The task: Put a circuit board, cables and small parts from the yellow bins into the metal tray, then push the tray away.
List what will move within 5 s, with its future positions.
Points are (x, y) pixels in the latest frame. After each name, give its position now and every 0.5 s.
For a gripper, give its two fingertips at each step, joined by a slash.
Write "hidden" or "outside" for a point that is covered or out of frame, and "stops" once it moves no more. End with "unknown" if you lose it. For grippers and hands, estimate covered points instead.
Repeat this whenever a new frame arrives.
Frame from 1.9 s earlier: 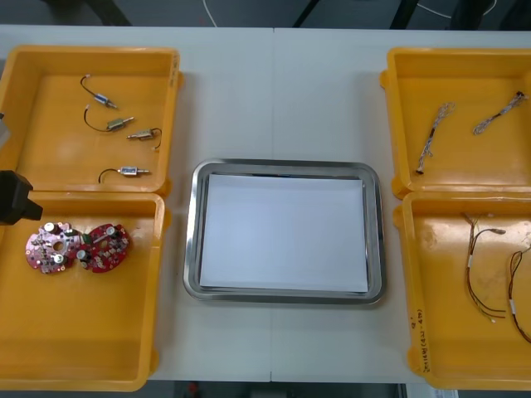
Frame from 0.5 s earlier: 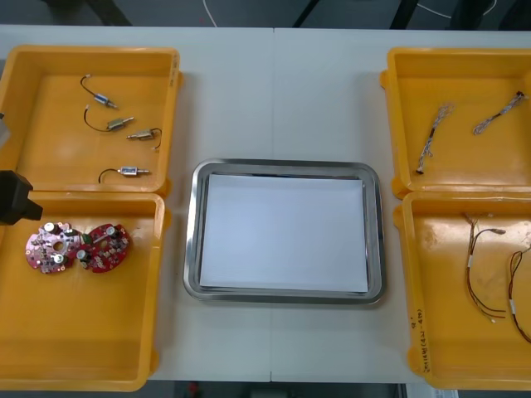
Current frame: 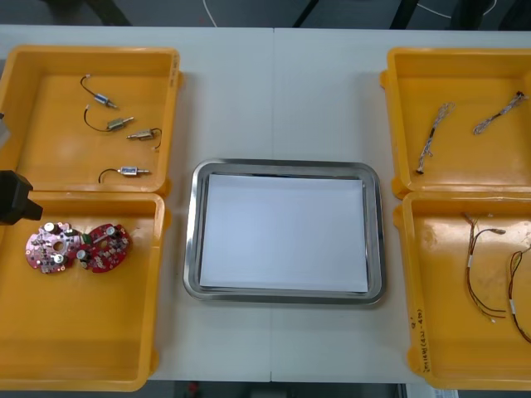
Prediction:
robot's left gripper: (38, 216)/(6, 217) (38, 216)/(6, 217) (38, 216)/(6, 217) (38, 216)/(6, 217) (38, 216)/(6, 217) (35, 214)/(3, 215) (37, 225)/(6, 227) (51, 238)/(21, 239) (59, 250)/(31, 251) (65, 258)/(37, 258) (69, 260)/(41, 259)
robot's right gripper: outside outside outside outside outside outside outside outside (517, 293)/outside (507, 292)/outside (496, 297)/(523, 300)

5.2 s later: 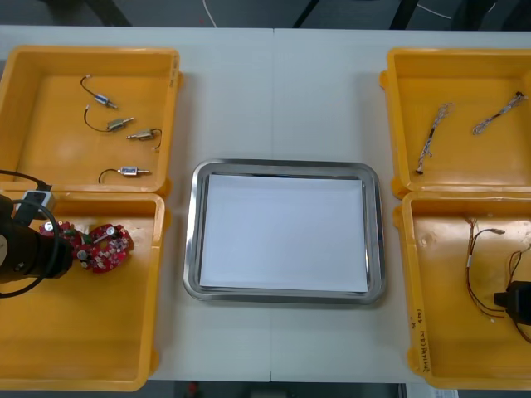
round red circuit board: (56, 246) (49, 244) (50, 245) (37, 239) (49, 218) (62, 197) (95, 179) (169, 181) (213, 191) hidden hidden
multicolored wire cable: (516, 293) (516, 293) (516, 293) (515, 293) (516, 294) (517, 295) (519, 296) (524, 300) hidden (528, 242) hidden
robot's left gripper: (68, 261)/(41, 259) (57, 260)/(50, 259) (56, 261)/(49, 261) (46, 257)/(39, 257) (26, 257)/(18, 256) (43, 227)/(35, 225) (97, 205)/(90, 202) (178, 204)/(171, 202) (229, 237)/(221, 235) (238, 253)/(231, 251) (247, 259)/(240, 258)
robot's right gripper: (494, 298)/(521, 302) (496, 300)/(523, 301) (496, 302)/(523, 303) (496, 304)/(523, 306) (508, 305)/(509, 305) (508, 305)/(508, 305) (507, 305)/(508, 305) outside outside outside outside

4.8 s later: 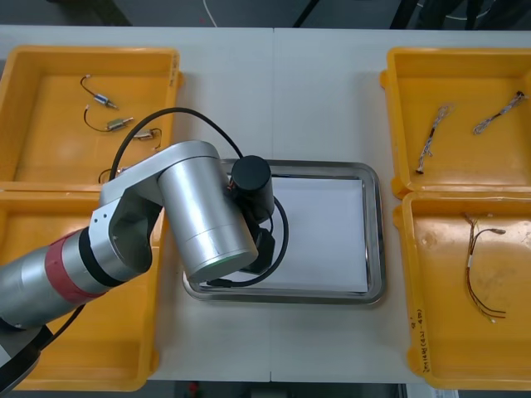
multicolored wire cable: hidden (526, 194) (524, 216) (525, 215) (524, 216) (485, 202) (428, 211) (371, 221) (323, 233) hidden hidden
robot's left gripper: (245, 258)/(238, 257) (248, 265)/(241, 264) (257, 268)/(232, 263) (257, 270)/(229, 265) (221, 227)/(190, 227) (172, 182)/(141, 188) (116, 155)/(85, 158) (83, 132)/(52, 137) (76, 101)/(47, 107) (86, 71)/(59, 80) (90, 67)/(65, 76)
robot's right gripper: outside outside (529, 232)/(529, 231) outside (529, 231)/(529, 230) (483, 207)/(484, 206) (420, 192)/(420, 192) (348, 203)/(348, 203) (326, 228)/(326, 227) (329, 249)/(329, 249) (322, 264)/(322, 263)

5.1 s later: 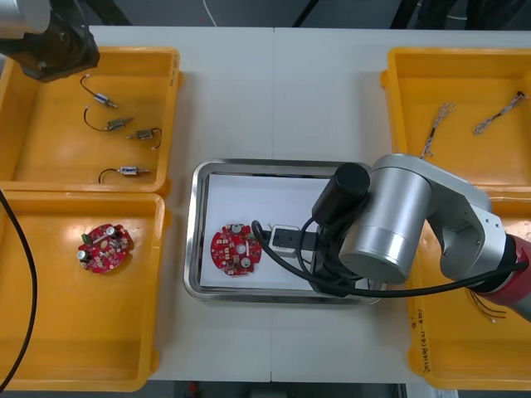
small metal solenoid with wire: (100, 97) (100, 97) (100, 97) (100, 97) hidden hidden hidden (96, 70) hidden hidden hidden
robot's left gripper: (93, 66)/(68, 75) (103, 77)/(79, 85) (110, 89)/(88, 97) (114, 94)/(92, 102) (111, 97)/(101, 100) (109, 99)/(103, 101) (100, 83)/(94, 86) (99, 73)/(91, 75) (116, 72)/(108, 73) (165, 112)/(157, 114) (214, 151)/(206, 152)
robot's right gripper: (320, 267)/(320, 266) (319, 277)/(322, 262) (319, 279)/(324, 252) (344, 263)/(350, 234) (347, 192)/(358, 162) (404, 124)/(424, 99) (462, 78)/(492, 60) (521, 49)/outside outside (525, 92)/outside (520, 83)/outside

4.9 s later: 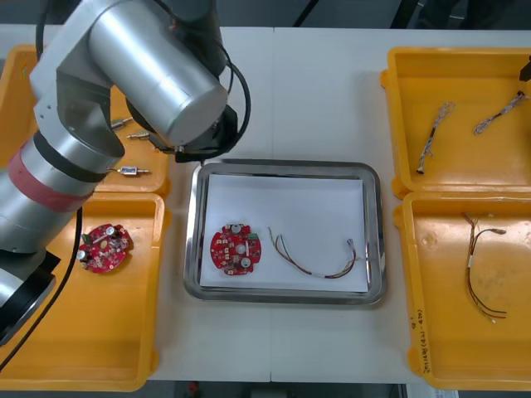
robot's left gripper: (208, 143)/(200, 143) (219, 182)/(212, 184) (224, 187)/(218, 188) (233, 184)/(207, 189) (228, 182)/(200, 188) (197, 157)/(168, 167) (147, 130)/(118, 140) (132, 109)/(106, 121) (117, 95)/(100, 116) (118, 107)/(104, 128) (118, 108)/(106, 129)
robot's right gripper: (521, 82)/outside (510, 92)/outside (480, 102)/(506, 111) (479, 114)/(503, 124) (473, 122)/(495, 133) (464, 132)/(486, 143) (473, 134)/(478, 137) (475, 138)/(475, 138) (486, 129)/(486, 129) (492, 142)/(492, 142) (488, 146)/(488, 146)

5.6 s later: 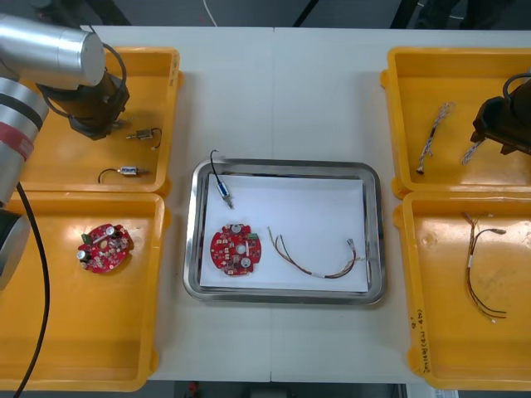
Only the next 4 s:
small metal solenoid with wire: (113, 124) (113, 121) (114, 122) (100, 119) (96, 106) (107, 104) (139, 112) (148, 122) (148, 125)
twisted gray cable: (483, 139) (483, 139) (483, 139) (483, 139) (483, 139) (483, 139) (482, 139) (483, 138) (506, 117)
robot's left gripper: (122, 112)/(110, 133) (120, 119)/(113, 132) (121, 122)/(117, 128) (109, 120)/(103, 126) (102, 113)/(95, 118) (110, 101)/(101, 105) (148, 108)/(138, 111) (157, 121)/(147, 123) (157, 122)/(147, 122)
robot's right gripper: (473, 142)/(499, 153) (474, 136)/(500, 147) (472, 124)/(495, 137) (469, 137)/(490, 151) (467, 140)/(488, 154) (467, 145)/(486, 160) (465, 146)/(483, 161) (470, 150)/(471, 150) (493, 126)/(493, 127)

